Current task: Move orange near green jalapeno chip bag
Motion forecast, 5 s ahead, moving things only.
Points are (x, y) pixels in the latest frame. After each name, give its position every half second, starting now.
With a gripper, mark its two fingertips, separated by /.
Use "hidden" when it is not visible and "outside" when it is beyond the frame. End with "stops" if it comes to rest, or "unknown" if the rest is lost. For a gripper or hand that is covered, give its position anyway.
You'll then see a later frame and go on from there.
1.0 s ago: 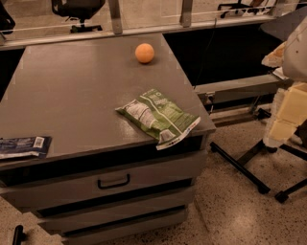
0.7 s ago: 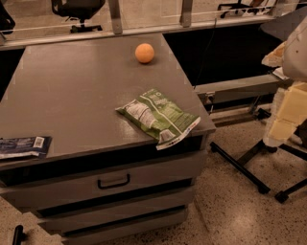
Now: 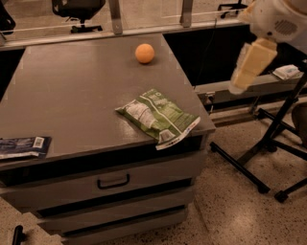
orange: (145, 53) (145, 53) (145, 53) (145, 53) (145, 53) (146, 53) (145, 54) (142, 54) (139, 55) (148, 43) (152, 39)
robot gripper: (235, 90)/(239, 17) (207, 75)/(220, 15) (179, 60)/(200, 12) (164, 50)/(192, 9) (144, 46)/(176, 9) (129, 49)/(161, 17) (121, 59)/(150, 30) (125, 59)/(143, 39) (130, 59)/(136, 49) (140, 49)/(146, 36) (145, 47)/(149, 32)

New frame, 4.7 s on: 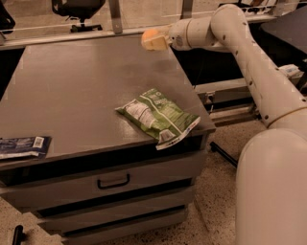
orange: (152, 39) (152, 40) (148, 48) (145, 56) (144, 63) (143, 73) (142, 76) (141, 77) (141, 79) stops
green jalapeno chip bag: (159, 118) (159, 118) (159, 118) (159, 118) (159, 118) (159, 118) (159, 118) (159, 118) (162, 122) (165, 125) (165, 125)
robot gripper: (143, 45)/(149, 32) (145, 48)/(149, 32) (145, 58)/(146, 39) (143, 67)/(142, 46) (143, 74)/(141, 53) (142, 84)/(140, 62) (141, 87)/(139, 66) (140, 87)/(137, 66) (144, 93)/(139, 58) (150, 96)/(144, 47) (160, 85)/(159, 35)

